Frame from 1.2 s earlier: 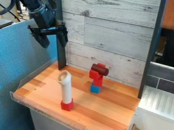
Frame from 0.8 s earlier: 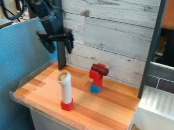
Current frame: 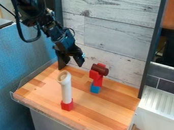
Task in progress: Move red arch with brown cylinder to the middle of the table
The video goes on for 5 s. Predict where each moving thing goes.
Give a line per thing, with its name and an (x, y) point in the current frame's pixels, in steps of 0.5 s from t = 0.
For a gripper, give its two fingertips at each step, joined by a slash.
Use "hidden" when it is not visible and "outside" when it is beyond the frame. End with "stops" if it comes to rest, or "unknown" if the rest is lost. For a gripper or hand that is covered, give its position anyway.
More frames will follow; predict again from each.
red arch block: (97, 72) (97, 72) (97, 72) (97, 72) (97, 72) (97, 72) (97, 72) (97, 72) (99, 72) (101, 68) (104, 76)
brown cylinder: (100, 70) (100, 70) (100, 70) (100, 70) (100, 70) (100, 70) (100, 70) (100, 70) (101, 69) (104, 66) (107, 74)
black robot gripper: (66, 64)/(80, 67) (73, 67)/(86, 71) (78, 71)/(91, 77) (80, 73)/(93, 79) (79, 74)/(93, 80) (80, 75)/(94, 80) (85, 76)/(98, 81) (86, 77)/(99, 83) (89, 76)/(100, 81) (93, 74)/(103, 77) (95, 81)/(105, 86)

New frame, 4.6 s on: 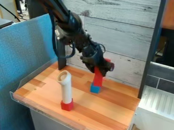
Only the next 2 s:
red arch block: (102, 67) (105, 78) (105, 91) (104, 100) (101, 104)
brown cylinder: (105, 65) (108, 76) (108, 89) (107, 99) (105, 103)
black robot gripper: (94, 73)/(104, 76) (95, 84)/(105, 88) (95, 96)/(104, 102) (94, 105)/(103, 112) (91, 109)/(102, 117)

